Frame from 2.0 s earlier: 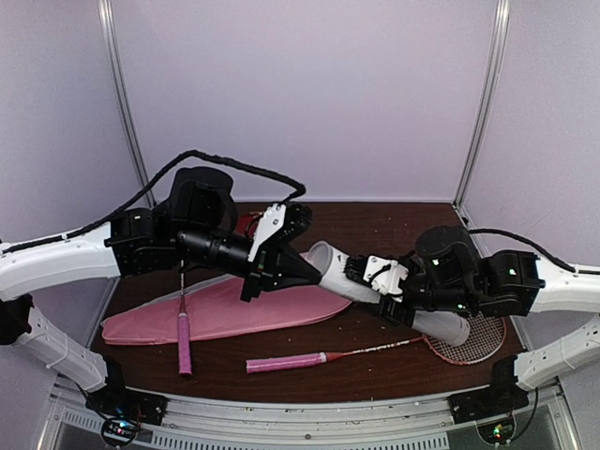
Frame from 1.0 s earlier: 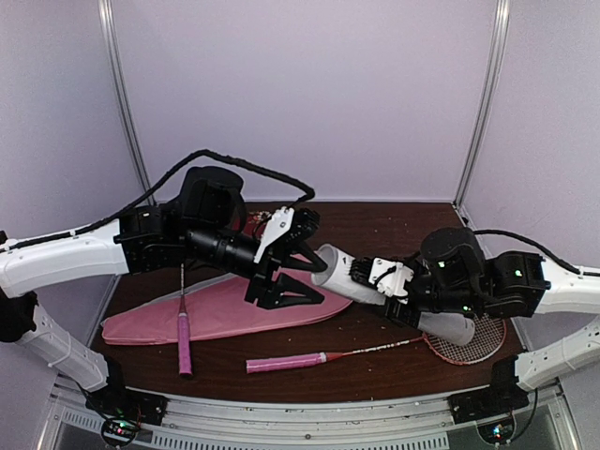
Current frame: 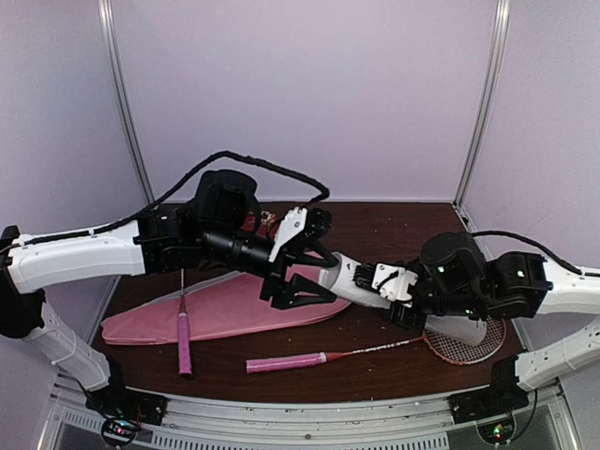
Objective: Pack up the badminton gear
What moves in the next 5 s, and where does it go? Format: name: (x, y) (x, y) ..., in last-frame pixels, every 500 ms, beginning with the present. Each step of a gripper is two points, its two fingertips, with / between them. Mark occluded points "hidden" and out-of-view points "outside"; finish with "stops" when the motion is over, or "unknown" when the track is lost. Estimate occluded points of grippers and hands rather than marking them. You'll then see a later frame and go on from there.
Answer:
white shuttlecock tube: (402, 299) (395, 296) (399, 299) (399, 265) (389, 239) (386, 245) (384, 252) stops
robot's left gripper: (337, 266)/(335, 301) (321, 271)/(318, 304) (330, 276)/(327, 309) (271, 215)/(282, 256) (264, 222)/(284, 254) (255, 228)/(280, 255) (233, 234)/(262, 253) (227, 245)/(255, 261) (229, 267)/(256, 277) (223, 264)/(249, 271) (235, 268)/(252, 276)
robot's right gripper: (368, 312)/(375, 282) (362, 307)/(371, 277) (366, 312)/(374, 283) (363, 252)/(380, 233) (368, 203)/(386, 202) (368, 218)/(384, 220) (369, 221)/(394, 222) (372, 198)/(399, 200) (361, 225)/(386, 222) (357, 260)/(379, 254) (360, 266)/(381, 260)

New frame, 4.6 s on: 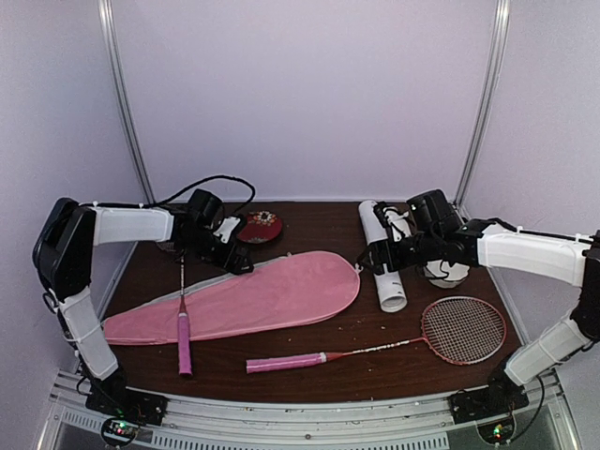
pink racket bag: (248, 298) (248, 298) (248, 298) (261, 294) (276, 260) (288, 229) (295, 209) (300, 194) (307, 180) (320, 168) (311, 151)
pink-handled badminton racket: (183, 286) (183, 286) (183, 286) (188, 284) (192, 276) (191, 272) (186, 276) (181, 282) (178, 287) stops
robot's left gripper: (228, 262)/(252, 270) (238, 270)/(252, 278) (250, 275)/(252, 276) (260, 267)/(260, 268) (261, 233)/(261, 234) (254, 200)/(255, 200) (260, 187)/(261, 188) (262, 170)/(262, 171) (265, 161)/(265, 161) (274, 153)/(274, 154) (254, 139)/(255, 139)
robot's right gripper: (358, 261)/(379, 256) (360, 267)/(381, 260) (360, 267)/(381, 261) (360, 268)/(381, 261) (369, 251)/(389, 245) (370, 249)/(390, 243) (369, 249)/(390, 244) (372, 238)/(391, 235) (367, 231)/(386, 229) (342, 222)/(359, 222) (347, 190)/(347, 190)

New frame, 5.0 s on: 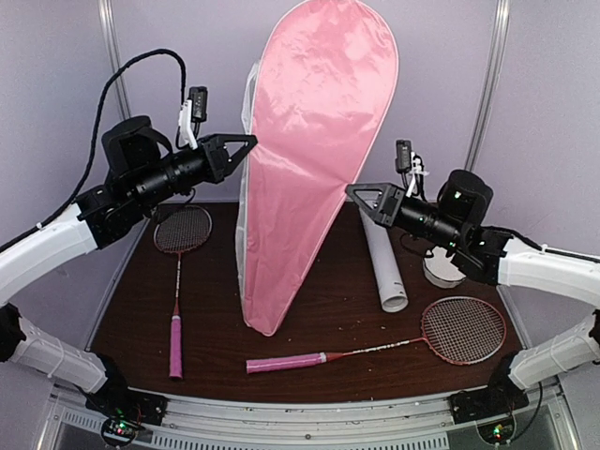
pink racket bag: (310, 150) (309, 196) (258, 190) (266, 279) (263, 275) (264, 286) (264, 290) (266, 293) (270, 296) stops
pink-handled badminton racket: (386, 344) (388, 356) stops
robot's left gripper: (253, 139)/(253, 139) (260, 169)/(261, 169) (260, 153)/(261, 153) (299, 239)/(300, 239) (290, 223)/(291, 224) (315, 236)/(316, 236) (295, 256)/(313, 259) (261, 258)/(279, 267) (262, 312)/(270, 319) (273, 300)/(281, 307) (282, 311)/(283, 312)
robot's right gripper: (348, 188)/(348, 188) (352, 211)/(352, 211) (314, 225)/(326, 233) (345, 256)/(356, 263) (313, 247)/(320, 251) (296, 238)/(304, 244) (326, 236)/(341, 243) (335, 234)/(349, 239) (342, 221)/(356, 227) (351, 224)/(364, 230) (356, 236)/(369, 241)

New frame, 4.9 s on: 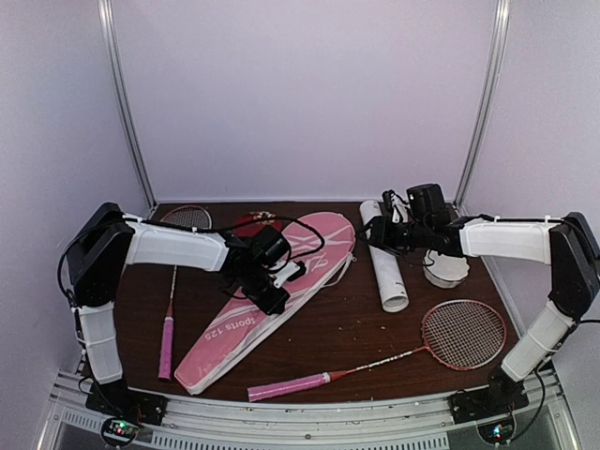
robot's left gripper: (281, 310)/(282, 312) (288, 315)/(298, 327) (270, 301)/(276, 307) (272, 312)/(281, 320) (279, 311)/(285, 317) (283, 314)/(284, 315) (281, 313)/(282, 313) (281, 302)/(282, 302) (281, 301)/(282, 301) (284, 295)/(284, 295) (283, 293)/(283, 293)
robot's right gripper: (356, 235)/(369, 241) (358, 233)/(370, 238) (366, 243)/(378, 248) (371, 260)/(383, 264) (372, 260)/(384, 265) (374, 262)/(386, 266) (375, 266)/(387, 270) (375, 265)/(387, 269) (333, 287)/(344, 290) (303, 277)/(312, 281) (295, 287)/(304, 292)

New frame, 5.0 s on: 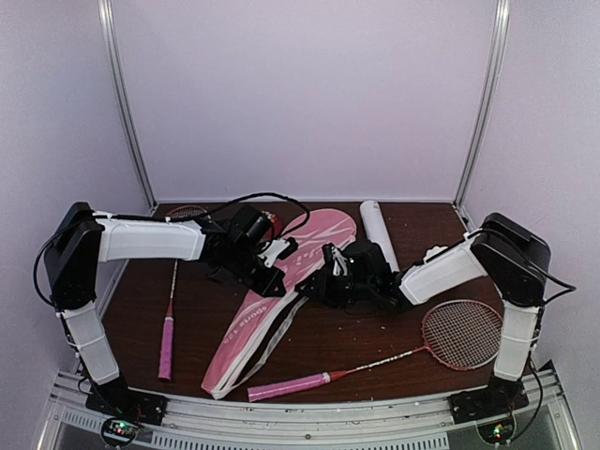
pink-handled badminton racket: (388, 356) (388, 356) (388, 356) (388, 356) (388, 356) (388, 356) (387, 357) (385, 359) (393, 363) (387, 328) (349, 342)
robot's left gripper: (283, 293)/(283, 293) (282, 290)/(282, 290) (277, 282)/(278, 282) (278, 283)/(278, 283) (280, 283)/(280, 284) (279, 288)/(279, 289) (280, 288)/(280, 289) (280, 288)/(281, 288) (281, 289)/(281, 289) (282, 288)/(282, 288) (284, 285)/(285, 285)
robot's right gripper: (296, 289)/(304, 293) (301, 291)/(301, 291) (311, 302)/(311, 302) (307, 284)/(320, 287) (376, 314)/(390, 323) (400, 339)/(417, 353) (407, 341)/(418, 354) (404, 350)/(405, 351) (416, 351)/(416, 352) (398, 308)/(399, 309) (358, 332)/(359, 332)

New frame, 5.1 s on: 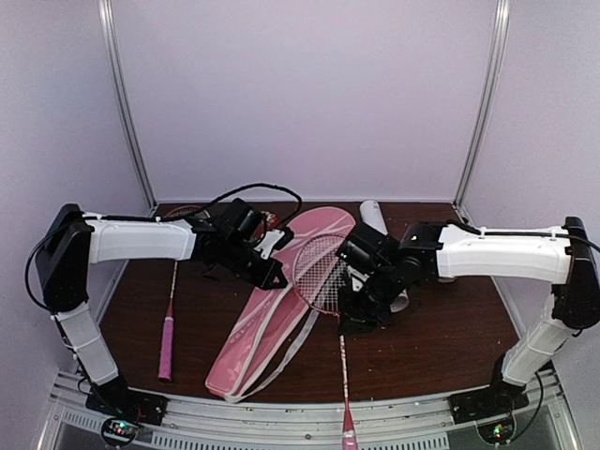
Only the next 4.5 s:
pink-handled badminton racket: (337, 347) (342, 363) (342, 361) (326, 336) (316, 325) (308, 321) stops
robot's left gripper: (285, 284)/(285, 284) (287, 278)/(288, 279) (288, 279)/(288, 279) (290, 284)/(291, 284) (296, 294)/(296, 295) stops
robot's right gripper: (341, 333)/(342, 333) (350, 359)/(351, 360) (343, 346)/(344, 347) (327, 319)/(327, 319) (317, 303)/(319, 303) (305, 269)/(314, 275) (314, 304)/(334, 302) (301, 337)/(313, 339) (298, 345)/(304, 348) (298, 340)/(300, 341)

